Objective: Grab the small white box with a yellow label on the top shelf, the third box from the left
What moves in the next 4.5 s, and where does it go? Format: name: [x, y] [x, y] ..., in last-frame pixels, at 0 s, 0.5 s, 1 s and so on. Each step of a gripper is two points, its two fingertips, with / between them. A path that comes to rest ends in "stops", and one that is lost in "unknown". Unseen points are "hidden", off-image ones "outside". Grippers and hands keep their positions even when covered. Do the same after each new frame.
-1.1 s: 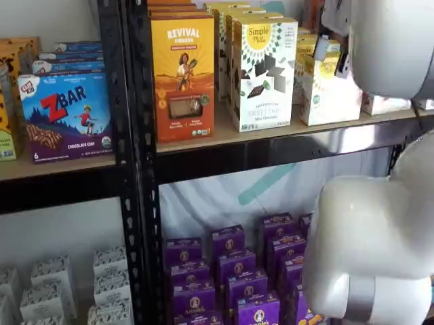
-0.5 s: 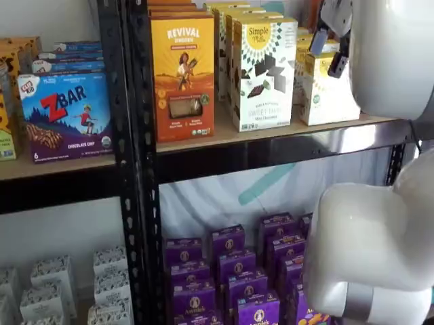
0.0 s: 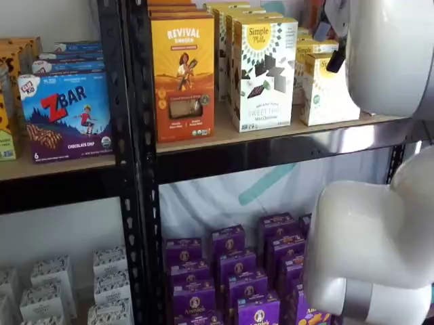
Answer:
small white box with yellow label: [332, 89] [332, 89] [332, 89] [332, 89] [332, 89] [332, 89] [333, 89] [336, 89] [344, 95] [351, 110]
robot gripper: [332, 71]/[317, 41] [333, 76]/[318, 49] [335, 82]/[319, 58] [334, 83]/[319, 62] [332, 84]/[320, 64] [331, 85]/[320, 67] [331, 85]/[322, 70] [332, 84]/[324, 72] [340, 88]/[331, 76] [347, 104]/[338, 90]

